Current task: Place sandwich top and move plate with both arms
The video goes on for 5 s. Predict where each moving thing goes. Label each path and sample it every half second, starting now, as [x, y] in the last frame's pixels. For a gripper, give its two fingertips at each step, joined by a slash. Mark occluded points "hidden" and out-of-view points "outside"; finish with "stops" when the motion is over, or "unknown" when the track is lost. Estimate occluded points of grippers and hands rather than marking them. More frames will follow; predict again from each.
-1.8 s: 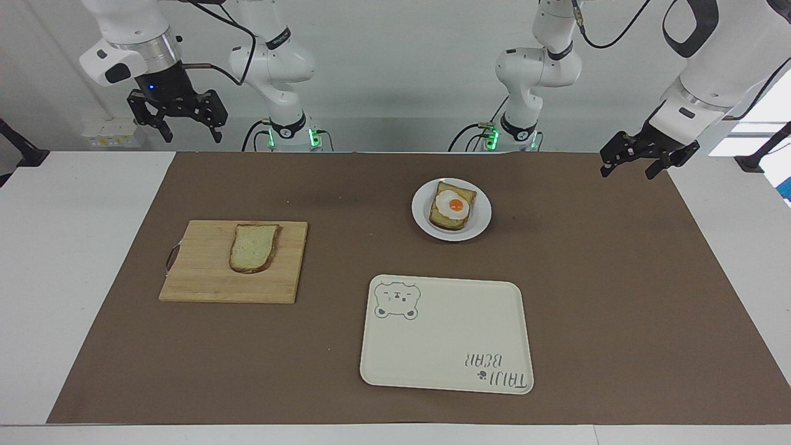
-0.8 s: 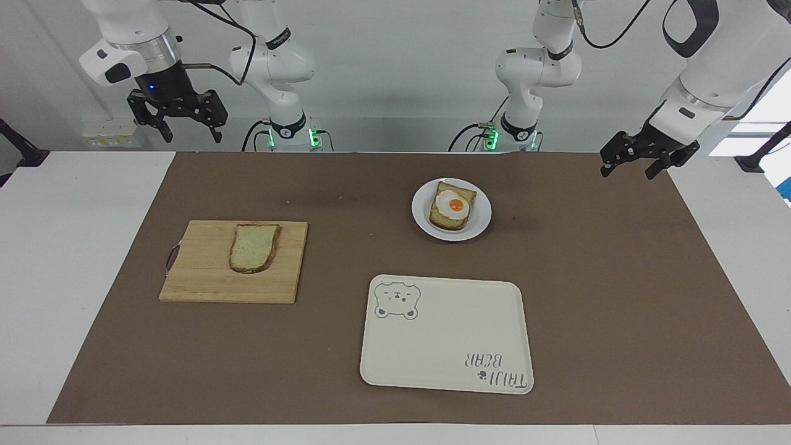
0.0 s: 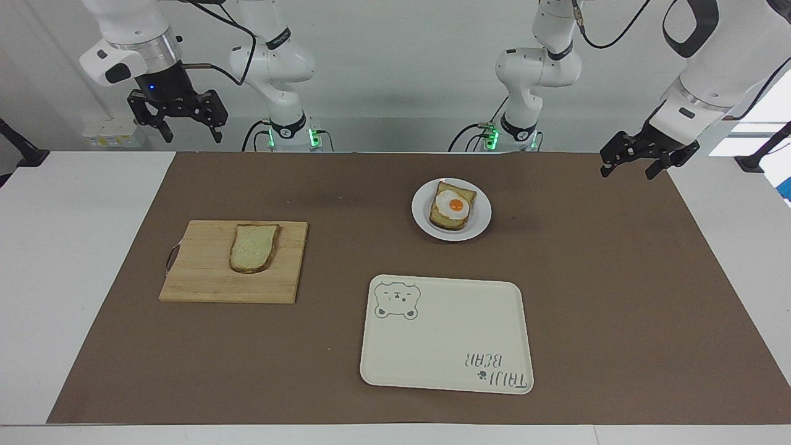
robot's right gripper: [171, 139]/[217, 139] [173, 140]/[219, 140] [173, 140]/[219, 140] [173, 140]/[219, 141] [173, 141]/[219, 142] [172, 172]/[216, 171] [182, 210]/[223, 208] [192, 244]/[229, 243] [209, 262]/[242, 262] [209, 265]/[241, 264] [217, 265]/[242, 263]

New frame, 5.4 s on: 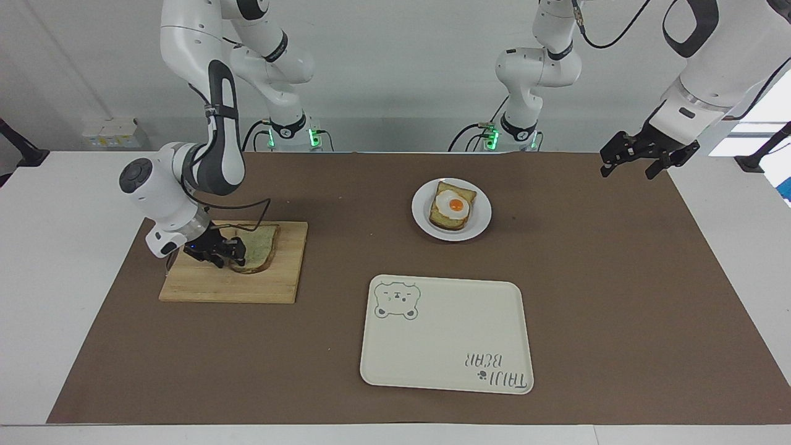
plain bread slice: [253, 247] [253, 247] [254, 248] [264, 235] [302, 216] [359, 208] [422, 204] [452, 201] [457, 201] [452, 207] [452, 209]
robot's right gripper: [231, 265]/[238, 264] [232, 264]/[236, 264] [231, 264]/[234, 264] [232, 251]/[234, 250] [270, 232]/[272, 231] [342, 222]/[344, 222] [403, 218]/[405, 217] [437, 212]/[440, 211] [438, 215]/[440, 215] [436, 223]/[439, 222] [433, 225]/[446, 221]

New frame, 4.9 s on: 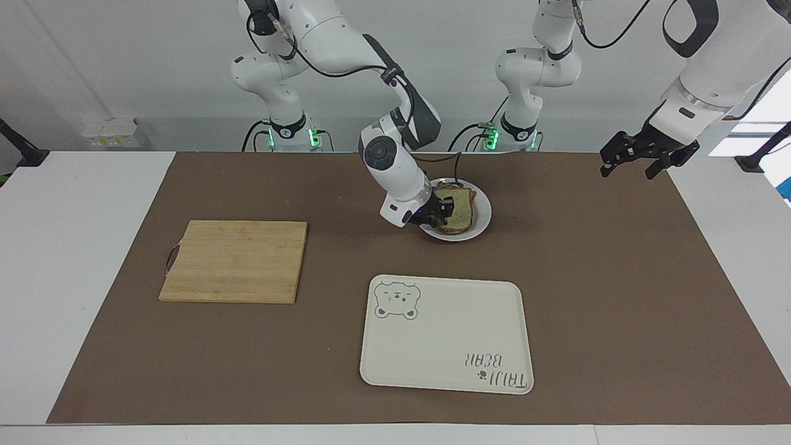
plain bread slice: [452, 209] [450, 210] [450, 210] [450, 210] [450, 210] [450, 210] [450, 210] [448, 207] [448, 208] [450, 225] [453, 248]
white round plate: [451, 209] [451, 209] [451, 209] [451, 209] [451, 209] [451, 209] [451, 209] [450, 207] [450, 209] [453, 227] [456, 250]
toasted bread slice: [452, 206] [452, 206] [452, 206] [452, 206] [452, 206] [452, 206] [452, 206] [451, 205] [451, 206] [454, 223] [456, 245]
robot's left gripper: [606, 173]/[648, 174] [607, 171]/[649, 173] [586, 174]/[621, 178] [535, 186]/[565, 192] [489, 201]/[514, 208] [479, 198]/[496, 209] [477, 203]/[487, 210] [474, 207]/[476, 209] [476, 208]/[477, 210] [482, 225]/[483, 226] [487, 249]/[488, 250]
robot's right gripper: [434, 225]/[444, 222] [410, 234]/[441, 223] [350, 245]/[386, 237] [302, 233]/[341, 229] [258, 222]/[299, 221] [211, 199]/[255, 198] [184, 175]/[229, 176] [172, 159]/[217, 160] [169, 148]/[215, 149] stops

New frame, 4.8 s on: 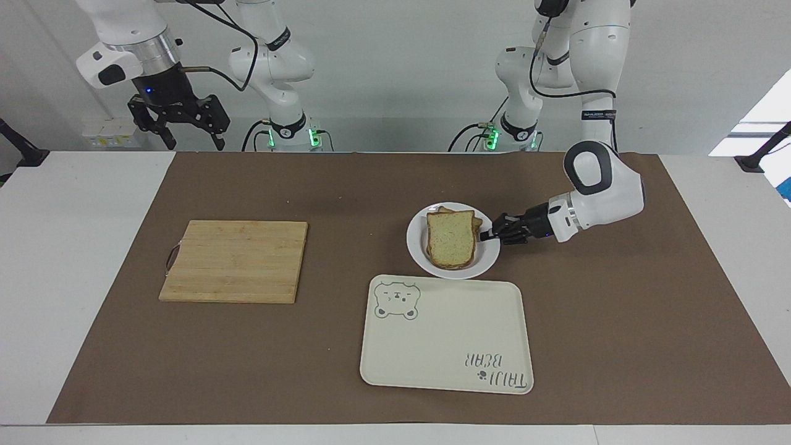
plain bread slice: [451, 239] [455, 262] [447, 289] [446, 296] [442, 312] [440, 322] stops
white round plate: [454, 241] [458, 264] [450, 289] [448, 296] [445, 312] [443, 322] stops
toasted bread slice: [455, 236] [458, 259] [451, 284] [449, 291] [446, 307] [443, 317] stops
robot's left gripper: [483, 239]/[484, 240] [486, 267]/[488, 268] [480, 287]/[482, 288] [476, 305]/[477, 306] [475, 310]/[476, 310] [474, 309]/[485, 312] [506, 292]/[530, 298] [568, 253]/[605, 256] [609, 192]/[654, 196] [613, 170]/[657, 174] [615, 170]/[658, 173]

